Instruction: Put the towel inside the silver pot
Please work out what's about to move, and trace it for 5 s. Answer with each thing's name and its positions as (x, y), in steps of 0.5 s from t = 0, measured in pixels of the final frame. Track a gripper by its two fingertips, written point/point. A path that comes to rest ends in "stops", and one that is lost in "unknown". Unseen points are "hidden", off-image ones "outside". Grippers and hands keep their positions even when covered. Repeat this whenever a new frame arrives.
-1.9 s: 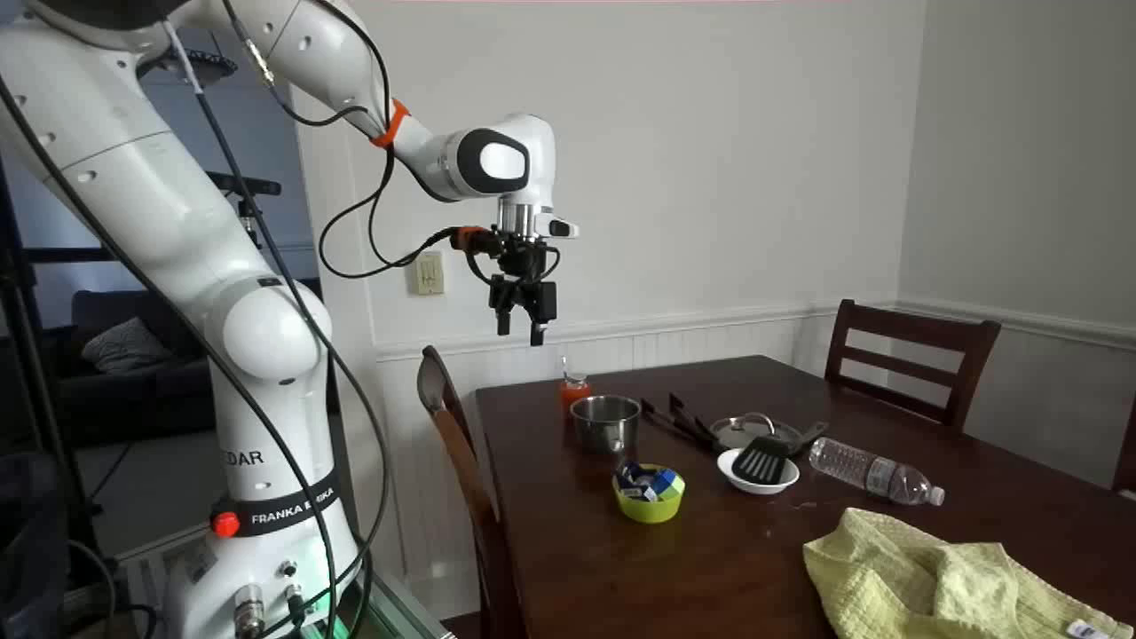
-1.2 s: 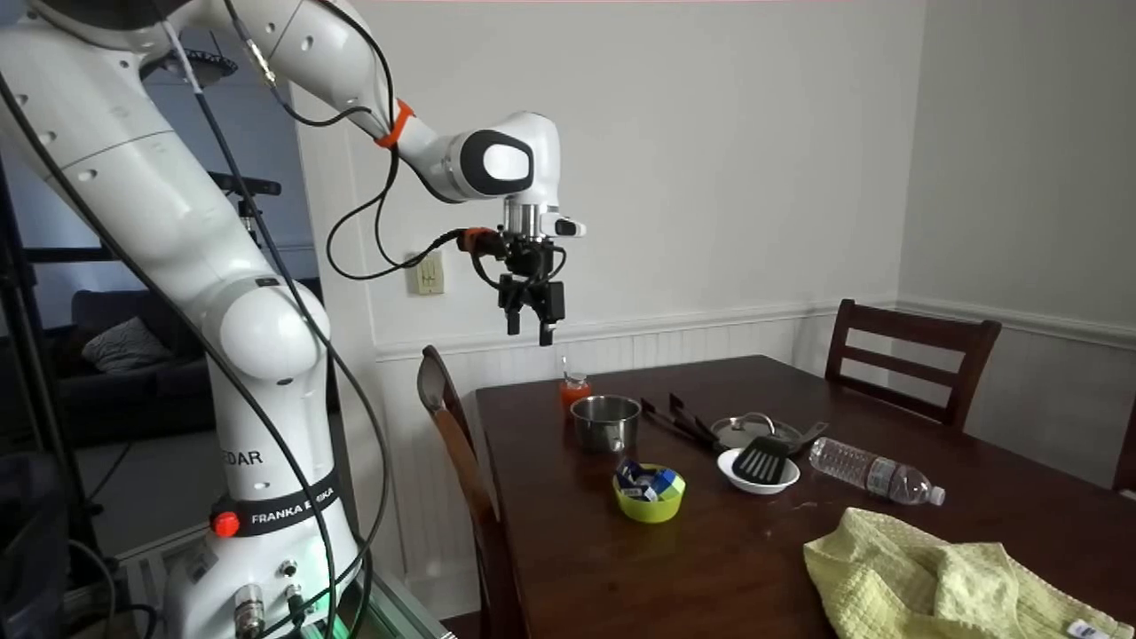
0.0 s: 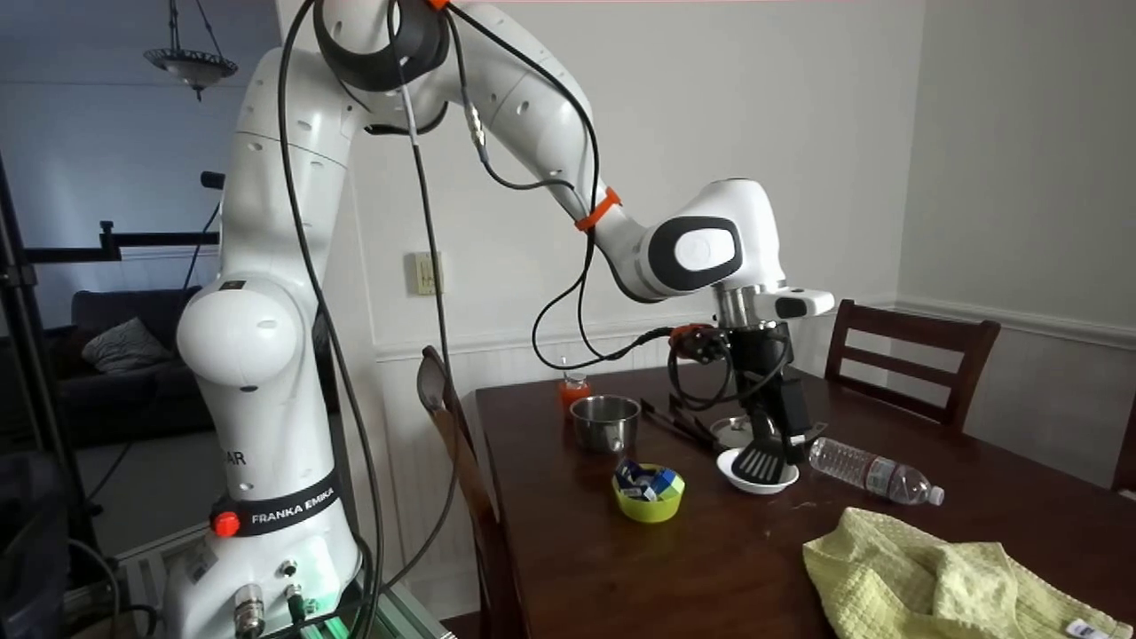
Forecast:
yellow-green towel: (941, 587) (941, 587) (941, 587) (941, 587) (941, 587) (944, 589) (944, 591) (943, 586) (927, 525) (819, 381) (722, 286)
gripper: (796, 461)/(765, 442) (797, 476)/(777, 449) (869, 564)/(858, 521) (930, 605)/(929, 558) (915, 618)/(919, 572) (903, 635)/(909, 604) (911, 614)/(913, 606) (903, 591)/(903, 586) (897, 468)/(893, 462) (806, 325)/(800, 322) (719, 240)/(715, 237)

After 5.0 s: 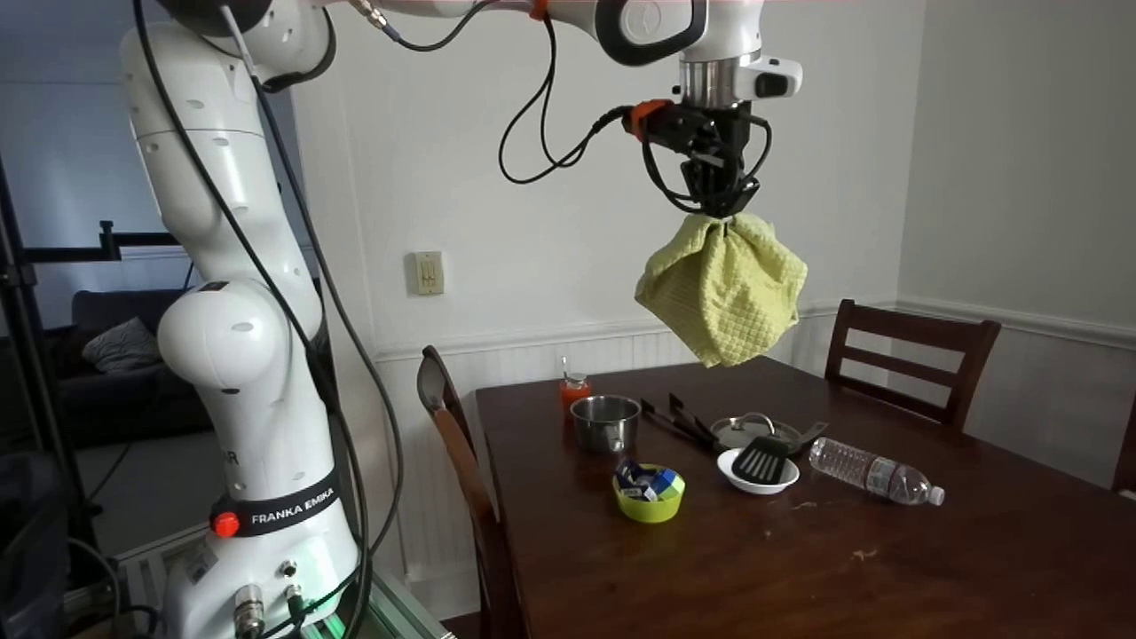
yellow-green towel: (722, 286) (676, 303) (629, 329) (608, 347) (606, 367) (605, 390) (606, 402) stops
gripper: (719, 240)/(715, 237) (698, 255)/(693, 253) (626, 286)/(622, 283) (614, 310)/(611, 307) (609, 331)/(605, 329) (594, 370)/(591, 368) (599, 399)/(596, 397) (599, 419)/(596, 417) (601, 429)/(597, 427) (602, 433)/(595, 428) (619, 407)/(598, 396)

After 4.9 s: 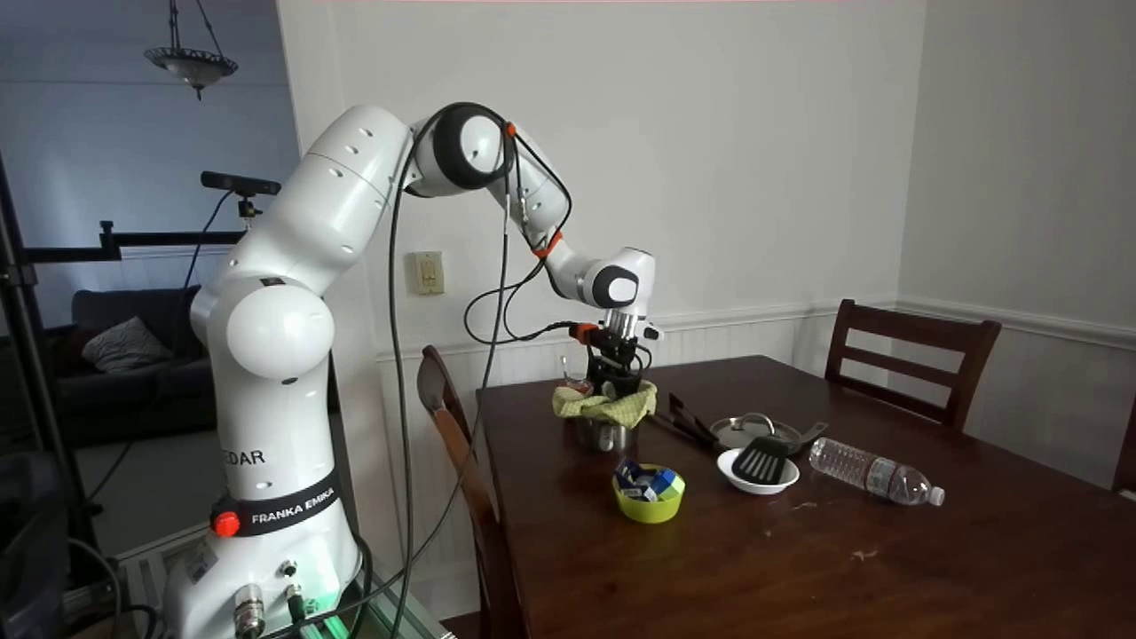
gripper: (616, 414)/(597, 404) (626, 371)/(599, 361) (642, 373)/(609, 358) (646, 388)/(611, 365) (635, 395)/(603, 366) (655, 394)/(624, 362) (646, 414)/(625, 388) (637, 402)/(630, 393) (622, 390)/(620, 388) (601, 396)/(599, 396) (601, 409)/(599, 409)

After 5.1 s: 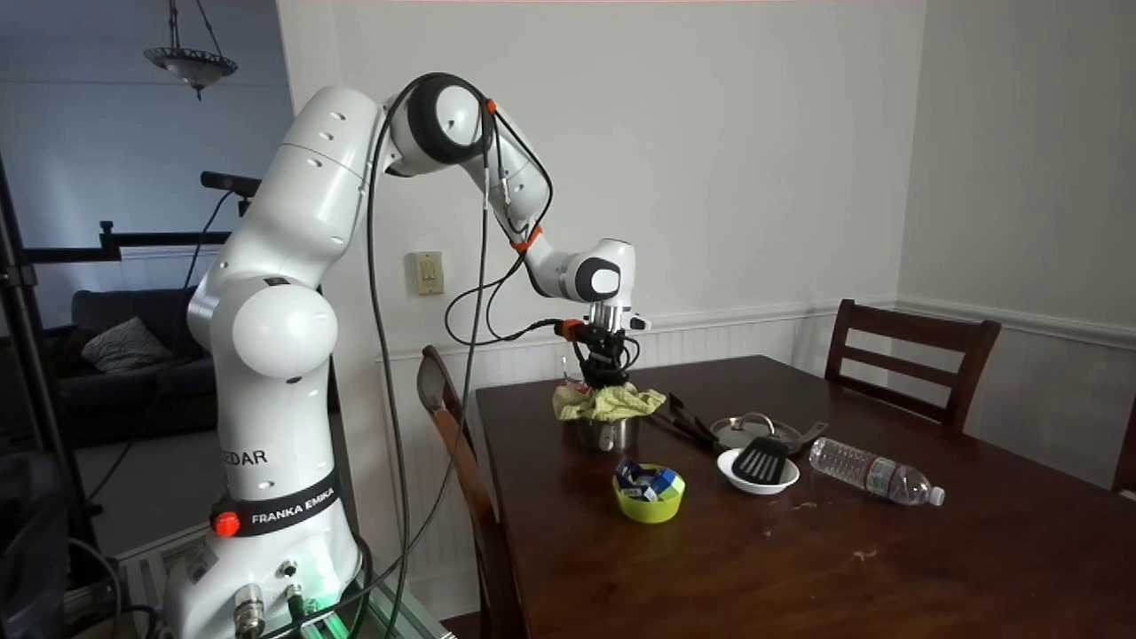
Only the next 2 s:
gripper: (601, 409)/(599, 408) (602, 418)/(600, 417) (600, 423)/(598, 422) (609, 412)/(595, 405) (622, 384)/(597, 373)

